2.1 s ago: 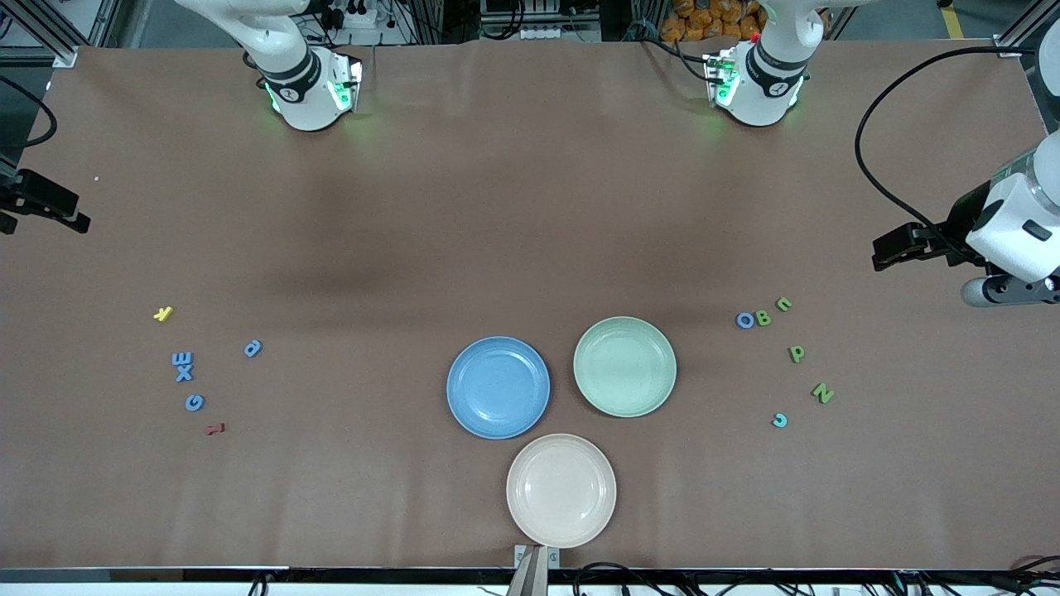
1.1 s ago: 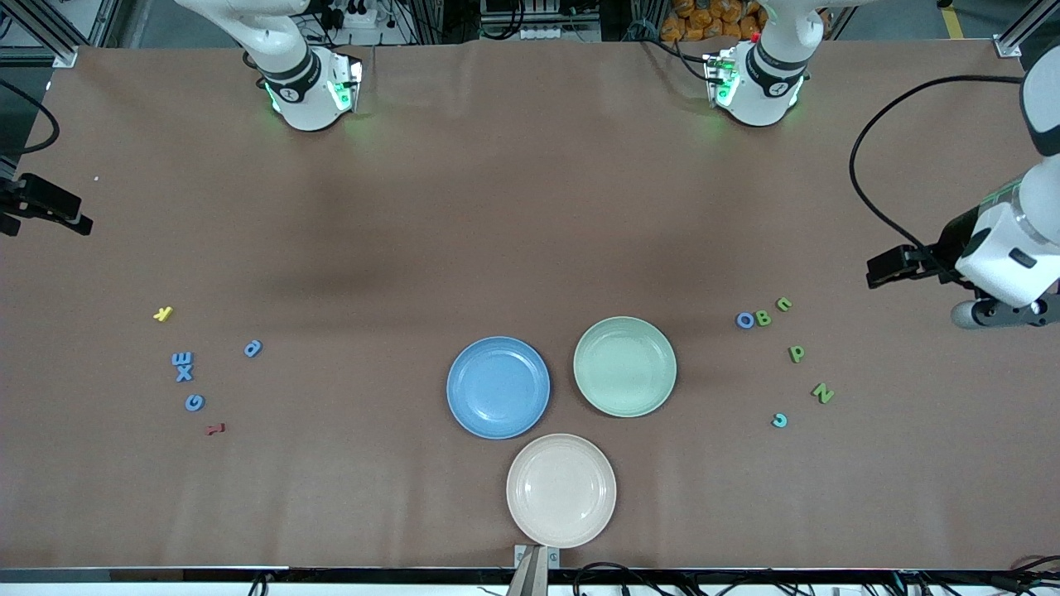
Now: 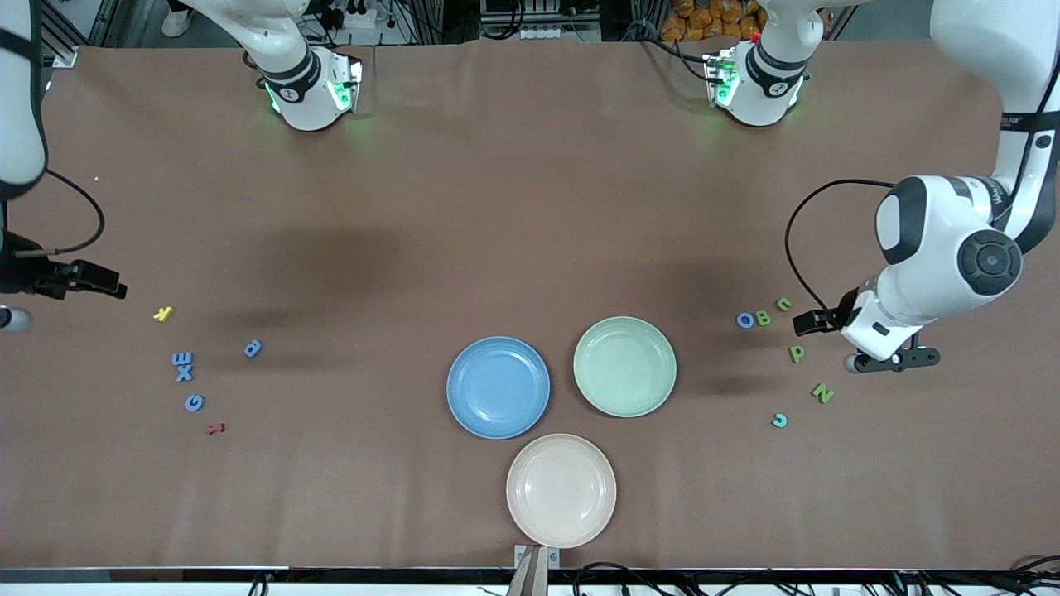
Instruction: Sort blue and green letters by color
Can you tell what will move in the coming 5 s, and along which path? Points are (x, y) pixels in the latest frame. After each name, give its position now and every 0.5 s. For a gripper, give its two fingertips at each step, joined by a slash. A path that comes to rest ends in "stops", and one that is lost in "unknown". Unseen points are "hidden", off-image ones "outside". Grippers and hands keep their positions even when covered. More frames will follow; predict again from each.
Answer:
green letter P: (797, 353) (797, 353) (797, 353) (797, 353) hidden hidden hidden hidden hidden hidden (624, 344)
robot's left gripper: (799, 332)/(847, 327) (782, 342)/(826, 338) (781, 353)/(824, 349) (783, 357)/(824, 353) (792, 357)/(807, 356) (793, 357)/(806, 356) (789, 357)/(802, 356) (718, 352)/(731, 350) (646, 339)/(658, 335) (627, 343)/(650, 334) (648, 350)/(692, 342)
robot's right gripper: (67, 295)/(123, 294) (84, 346)/(134, 335) (108, 363)/(154, 350) (145, 376)/(187, 364) (162, 375)/(202, 365) (163, 375)/(203, 365) (166, 374)/(207, 366) (162, 374)/(204, 365) (168, 376)/(196, 371) (173, 378)/(187, 375) (173, 388)/(187, 385)

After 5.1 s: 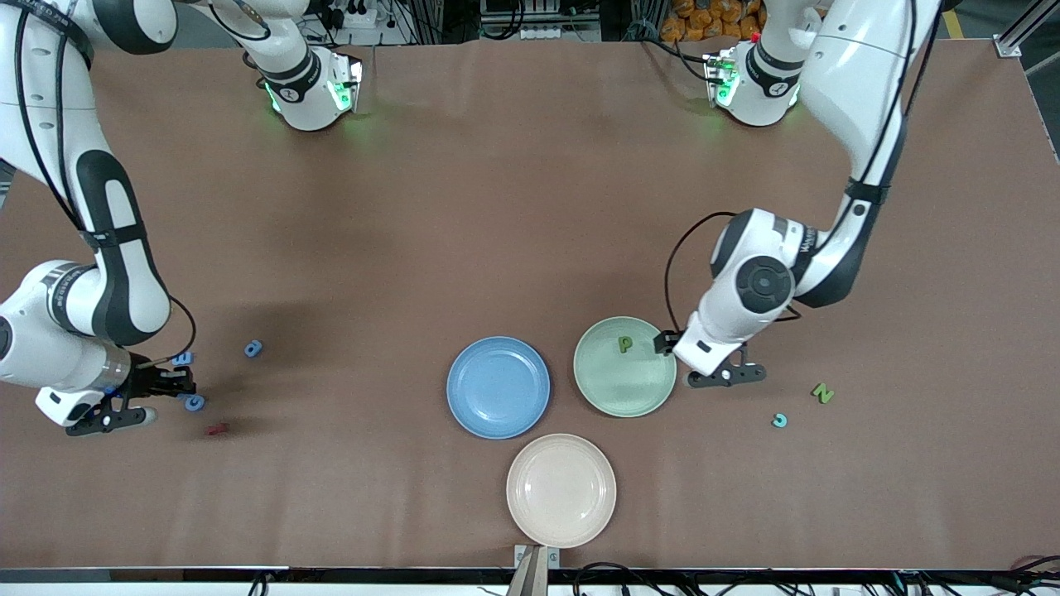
robot's left gripper: (666, 352)/(711, 346) (717, 344)/(764, 353) (732, 335)/(778, 351) (732, 336)/(778, 352) (731, 332)/(776, 349) (754, 327)/(788, 359) (767, 311)/(798, 344) (766, 295)/(795, 328) (770, 288)/(799, 320) (772, 295)/(788, 313) (779, 301)/(788, 311)
robot's right gripper: (179, 392)/(193, 389) (256, 384)/(269, 384) (337, 371)/(350, 374) (406, 367)/(417, 373) (470, 376)/(479, 386) (448, 371)/(472, 400) (359, 372)/(395, 393) (236, 390)/(279, 395) (173, 394)/(220, 397) (166, 400)/(211, 401) (172, 404)/(215, 406)

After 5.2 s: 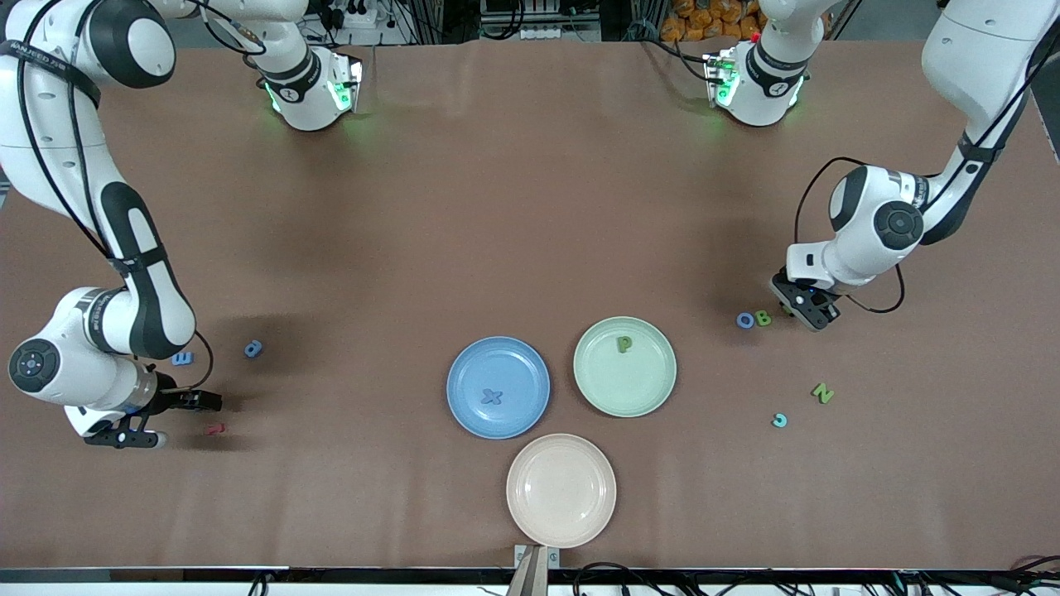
blue letter G: hidden hidden hidden hidden (338, 382) (409, 385) (498, 407) (519, 408) (524, 402) stops
robot's left gripper: (784, 304)/(793, 313) (761, 310)/(772, 318) (690, 318)/(703, 324) (640, 333)/(653, 337) (636, 347)/(650, 351) (634, 347)/(678, 359) (674, 343)/(716, 363) (727, 325)/(762, 355) (745, 310)/(775, 343) (756, 303)/(784, 337) (751, 299)/(777, 332)
robot's right gripper: (175, 403)/(217, 406) (171, 401)/(213, 403) (186, 404)/(202, 405) (216, 403)/(230, 405) (306, 385)/(319, 391) (401, 381)/(411, 392) (491, 391)/(498, 411) (460, 382)/(477, 418) (363, 380)/(393, 408) (272, 367)/(309, 380) (236, 338)/(271, 354)

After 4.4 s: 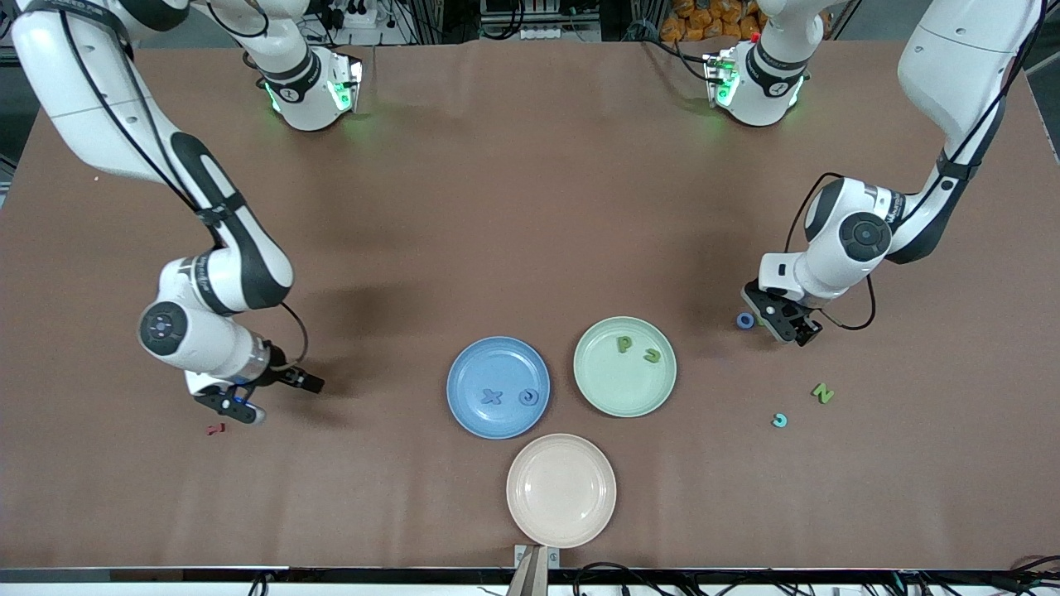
blue lowercase letter g: hidden hidden (253, 348) (254, 348) (256, 348) (257, 348) (265, 354) (299, 368) (374, 370) (450, 385) (469, 405)
robot's left gripper: (757, 304)/(785, 337) (751, 299)/(778, 332) (754, 310)/(765, 324) (757, 313)/(767, 327) (749, 322)/(762, 335) (674, 316)/(689, 326) (629, 334)/(645, 342) (631, 348)/(653, 358) (641, 351)/(685, 369) (705, 363)/(747, 387) (777, 366)/(815, 397)
robot's right gripper: (281, 371)/(318, 386) (236, 341)/(272, 355) (234, 332)/(265, 356) (235, 336)/(264, 360) (239, 335)/(268, 359) (249, 342)/(266, 356) (253, 347)/(262, 353) (287, 367)/(296, 374) (372, 367)/(379, 376) (457, 377)/(461, 389) (457, 376)/(468, 409)

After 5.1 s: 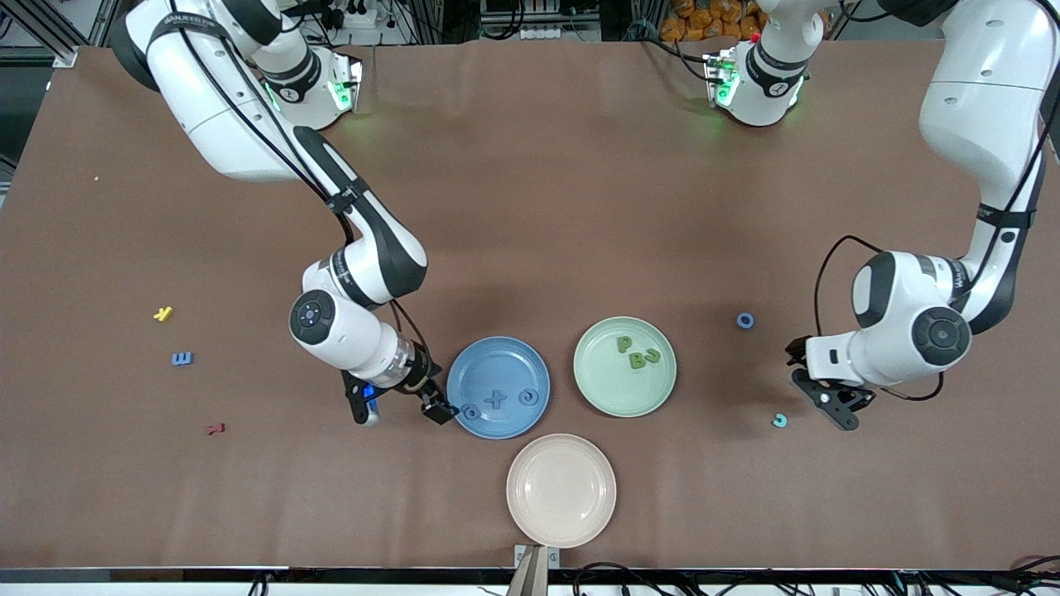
green letter N: hidden (821, 392) hidden hidden hidden hidden hidden hidden hidden (636, 346) (636, 346)
robot's left gripper: (791, 364)/(828, 397) (815, 370)/(851, 404) (804, 375)/(839, 408) (805, 382)/(828, 405) (813, 389)/(825, 401) (808, 388)/(821, 400) (742, 373)/(756, 382) (667, 353)/(683, 359) (640, 346)/(657, 350) (641, 351)/(686, 360) (702, 369)/(748, 375)
robot's right gripper: (440, 374)/(455, 411) (331, 370)/(361, 399) (212, 360)/(253, 374) (176, 361)/(220, 358) (154, 363)/(199, 355) (157, 363)/(200, 354) (163, 363)/(204, 354) (171, 364)/(190, 360) (189, 378)/(208, 375) (267, 392)/(286, 393) (360, 381)/(378, 388)

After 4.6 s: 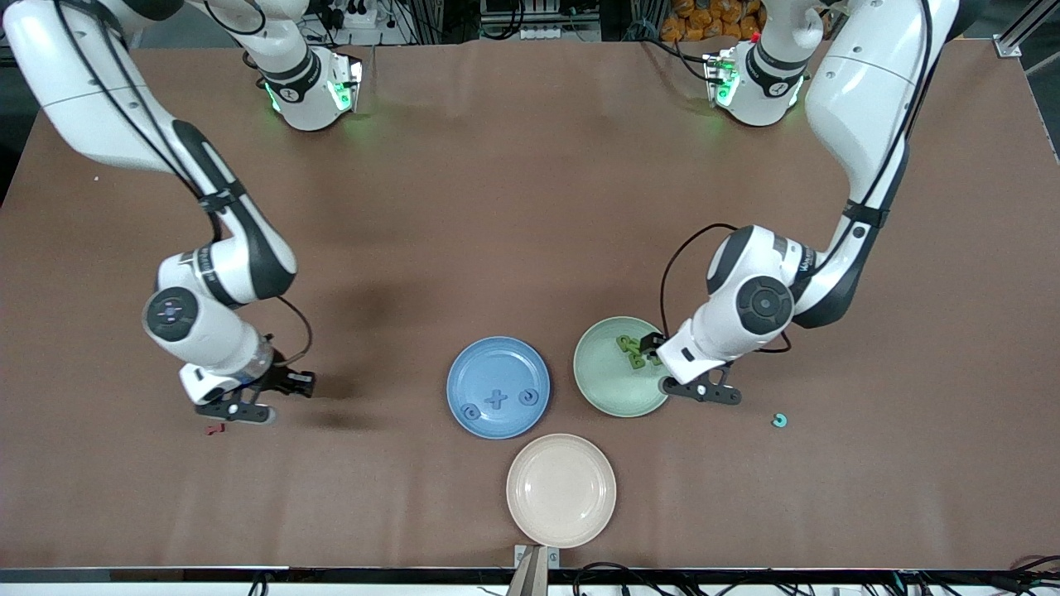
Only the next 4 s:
robot's left gripper: (649, 355)/(694, 363) (721, 373)/(766, 377) (802, 380)/(849, 381) (838, 369)/(889, 372) (828, 322)/(882, 324) (839, 255)/(900, 256) (867, 216)/(935, 219) (869, 230)/(939, 234) (860, 229)/(930, 234)
robot's right gripper: (287, 391)/(306, 393) (374, 379)/(391, 387) (468, 377)/(480, 392) (444, 381)/(468, 414) (376, 391)/(410, 415) (319, 388)/(360, 402) (272, 341)/(319, 344) (231, 281)/(285, 283) (174, 245)/(236, 245)

